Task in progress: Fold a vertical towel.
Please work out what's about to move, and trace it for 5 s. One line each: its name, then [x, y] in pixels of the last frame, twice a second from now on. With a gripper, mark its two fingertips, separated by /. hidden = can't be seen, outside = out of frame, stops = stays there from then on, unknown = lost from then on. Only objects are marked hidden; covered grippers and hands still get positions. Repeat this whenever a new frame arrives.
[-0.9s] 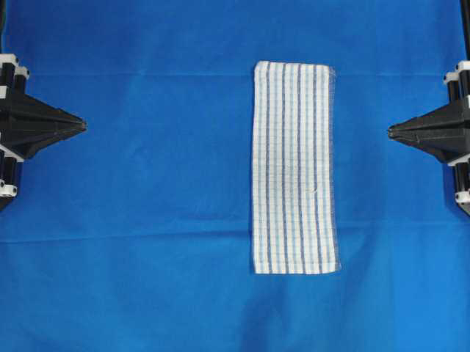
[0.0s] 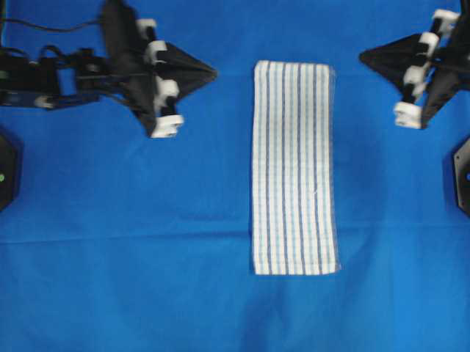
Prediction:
blue-striped white towel: [294, 168] [294, 168] [294, 168] [293, 166] [293, 158] [294, 134] [296, 123] [301, 120] [300, 159] [299, 170] [299, 171]
robot's left gripper: [215, 69]/[219, 82] [250, 52]/[265, 91] [255, 53]/[271, 87] [264, 66]/[266, 72] [259, 64]/[262, 70] [256, 32]/[259, 39] [261, 24]/[263, 31] [264, 36]/[266, 44] [262, 119]/[262, 127] [256, 173]/[255, 181] [253, 188]/[253, 196]
robot's right gripper: [354, 72]/[364, 50] [324, 80]/[343, 48] [322, 86]/[340, 56] [324, 77]/[332, 64] [323, 72]/[332, 59] [328, 42]/[338, 29] [335, 25]/[346, 12] [354, 35]/[364, 20] [353, 113]/[358, 96] [350, 182]/[352, 165] [341, 198]/[344, 182]

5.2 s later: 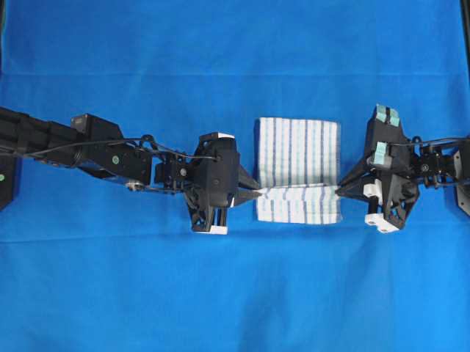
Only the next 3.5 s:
robot's left gripper: [255, 189]/[254, 196] [255, 185]/[253, 210] [236, 180]/[232, 209] [178, 156]/[172, 190] [93, 140]/[87, 175] [60, 130]/[56, 162] stops
robot's right gripper: [342, 199]/[344, 183] [339, 218]/[342, 178] [349, 216]/[348, 172] [403, 181]/[399, 126] [435, 160]/[433, 105] [422, 142]/[427, 91] [421, 143]/[426, 92] [417, 146]/[422, 95]

